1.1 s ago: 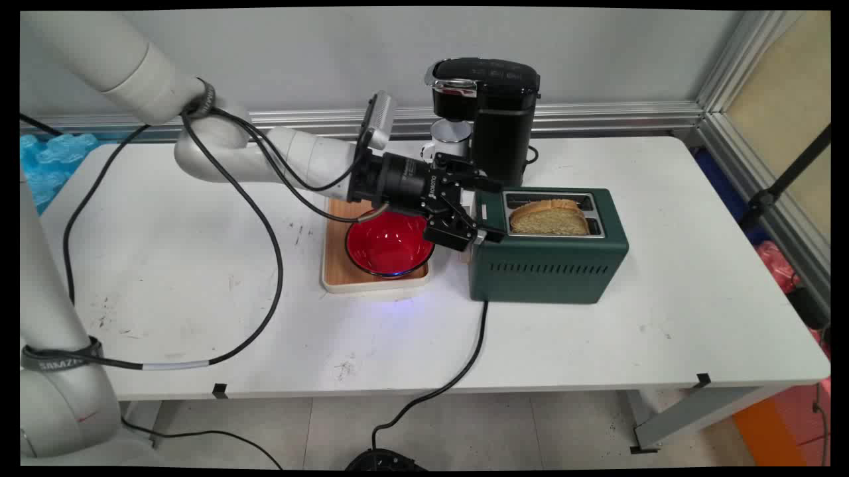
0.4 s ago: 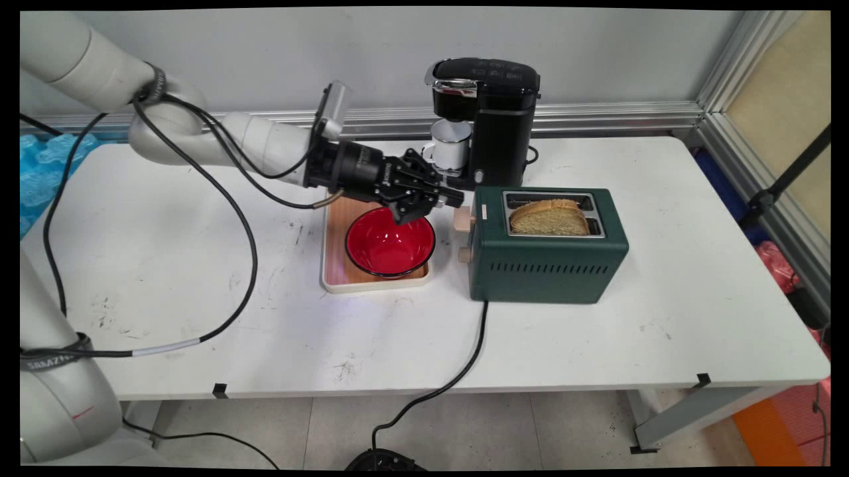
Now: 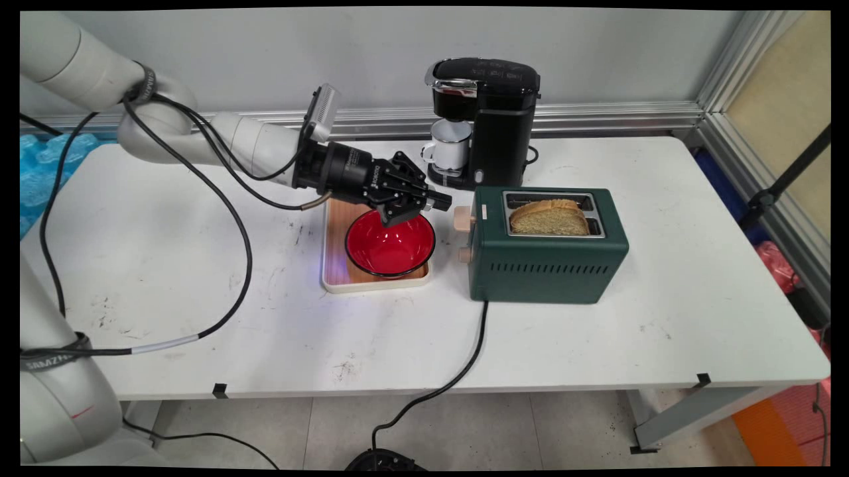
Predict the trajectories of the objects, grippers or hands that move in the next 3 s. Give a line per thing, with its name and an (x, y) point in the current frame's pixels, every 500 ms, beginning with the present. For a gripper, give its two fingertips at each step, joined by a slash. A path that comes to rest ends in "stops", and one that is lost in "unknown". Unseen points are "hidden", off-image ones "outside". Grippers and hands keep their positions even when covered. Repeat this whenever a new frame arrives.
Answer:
slice of bread: (548, 221) (548, 221) (548, 221) (548, 221) (547, 225) (552, 232) (558, 236)
beige toaster lever: (462, 219) (462, 219) (462, 219) (462, 219) (461, 225) (460, 236) (460, 242)
black robot gripper: (448, 205)/(451, 199) (451, 206)/(453, 200) (457, 207)/(459, 200) (464, 212)/(467, 205) (461, 219)/(464, 213) (457, 229)/(459, 223) (455, 236)/(458, 229)

